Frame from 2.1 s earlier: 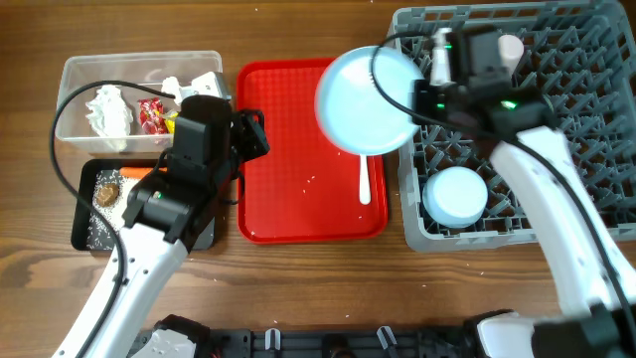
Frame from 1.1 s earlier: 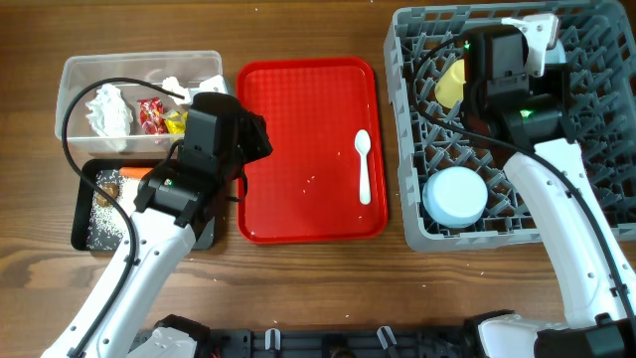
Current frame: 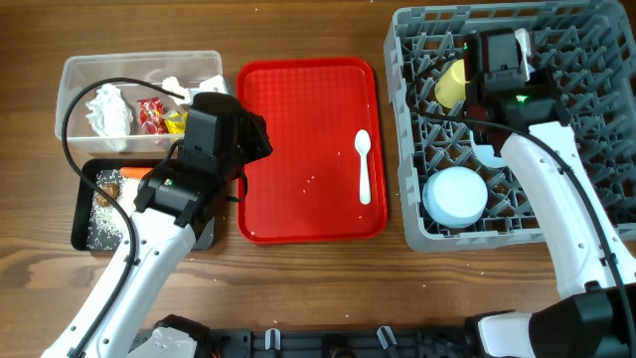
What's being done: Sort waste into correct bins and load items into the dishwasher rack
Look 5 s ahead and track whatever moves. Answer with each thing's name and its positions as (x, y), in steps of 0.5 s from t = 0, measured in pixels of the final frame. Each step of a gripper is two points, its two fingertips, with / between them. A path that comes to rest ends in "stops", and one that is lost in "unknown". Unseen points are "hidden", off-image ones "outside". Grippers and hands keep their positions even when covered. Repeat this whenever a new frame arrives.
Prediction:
robot's left gripper: (246, 125)/(260, 120) (246, 125)/(261, 120) (244, 126)/(262, 119) (221, 132)/(269, 115) stops
robot's right gripper: (543, 94)/(544, 93) (522, 102)/(548, 94) (516, 96)/(572, 86) (394, 100)/(433, 93) (328, 143)/(372, 144) (338, 151)/(356, 151) (352, 162)/(363, 162) (356, 169)/(369, 169) (362, 169)/(373, 168) (366, 166)/(369, 165) (361, 155)/(362, 155)

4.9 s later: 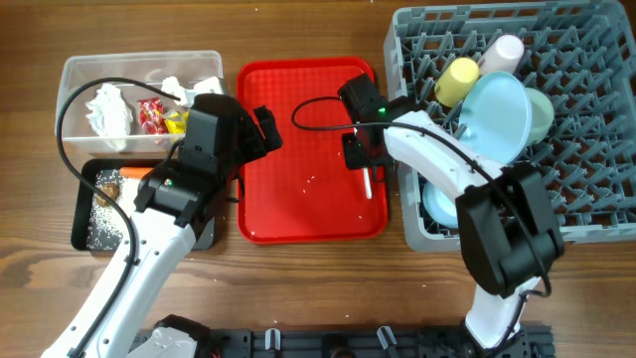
white plastic spoon: (365, 161) (395, 150) (449, 122) (449, 136) (446, 140) (446, 140) (446, 140) (446, 140) (448, 138) stops
robot's right gripper: (362, 157)/(363, 157) (397, 143)/(398, 143) (448, 114)/(449, 114) (437, 116)/(457, 114) (439, 73)/(494, 67) (464, 97)/(519, 93) (434, 110)/(434, 110) (437, 113)/(437, 113) (449, 104)/(450, 104) (450, 95)/(457, 95) (456, 66)/(515, 71)

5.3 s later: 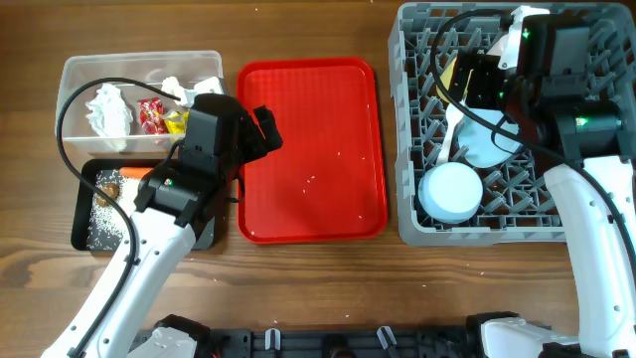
robot's left gripper: (221, 133)/(269, 115) (221, 133)/(269, 115) (221, 133)/(269, 115) (221, 133)/(269, 115) (221, 133)/(269, 115) (221, 133)/(269, 115) (221, 133)/(269, 115) (221, 133)/(269, 115) (172, 133)/(223, 113) (147, 182)/(191, 161) (162, 182)/(197, 171)
robot's right gripper: (456, 66)/(515, 71) (501, 38)/(573, 42) (489, 146)/(554, 142) (471, 175)/(529, 167) (443, 184)/(493, 179) (435, 190)/(487, 178) (444, 186)/(497, 179) stops

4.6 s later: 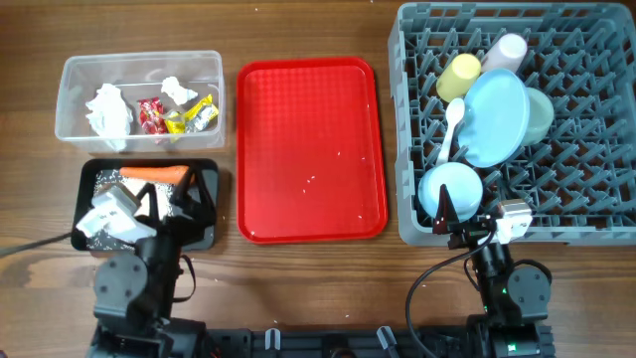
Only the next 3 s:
robot's left gripper: (150, 182)/(193, 164) (162, 183)/(197, 172) (171, 189)/(205, 178) (161, 191)/(205, 182) (170, 188)/(223, 192) stops

